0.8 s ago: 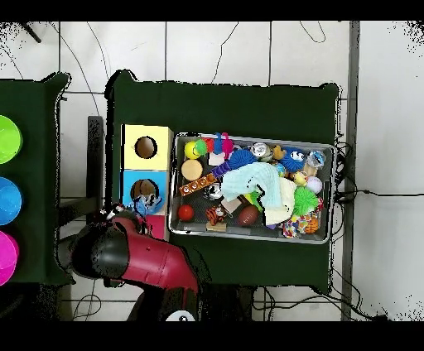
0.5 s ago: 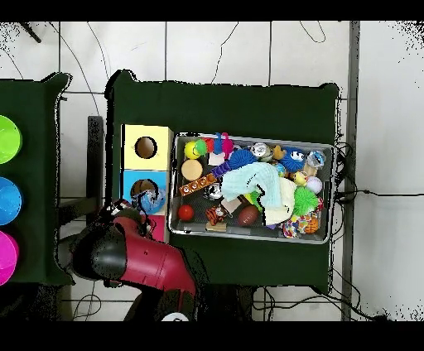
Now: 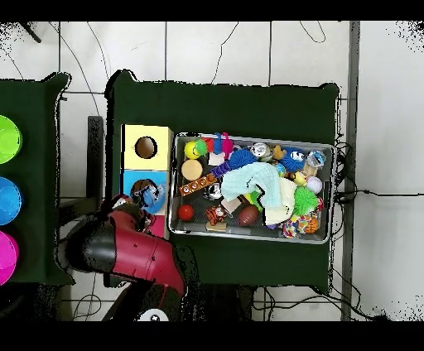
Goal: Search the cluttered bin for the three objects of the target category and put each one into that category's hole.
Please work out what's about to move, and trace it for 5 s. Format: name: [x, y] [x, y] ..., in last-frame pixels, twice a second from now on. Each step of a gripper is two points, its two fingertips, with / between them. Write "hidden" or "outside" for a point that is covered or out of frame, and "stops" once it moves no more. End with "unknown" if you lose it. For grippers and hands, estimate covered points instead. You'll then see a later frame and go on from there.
blue toy in clear plastic wrap: [153, 193] [154, 184] [154, 184] [154, 183] [153, 186] [150, 189] [146, 191] stops
gripper: [147, 200]/[147, 200] [148, 188]/[148, 188] [148, 186]/[148, 186] [148, 187]/[148, 187] [147, 188]/[147, 188] [141, 192]/[141, 192] [143, 193]/[143, 193] [144, 193]/[144, 193] [143, 194]/[143, 194] [143, 196]/[143, 196] [143, 196]/[145, 197]

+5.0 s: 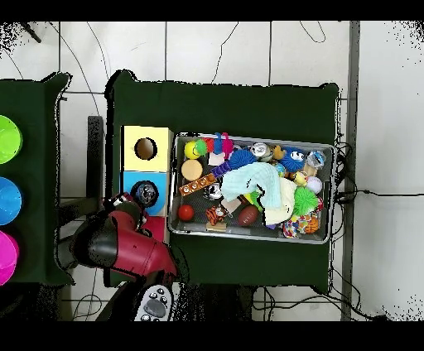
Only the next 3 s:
gripper: [143, 196]/[145, 197] [143, 196]/[144, 198] [136, 205]/[139, 208] [127, 216]/[137, 226] [144, 229]/[155, 239] [182, 216]/[194, 226] [218, 197]/[234, 204]

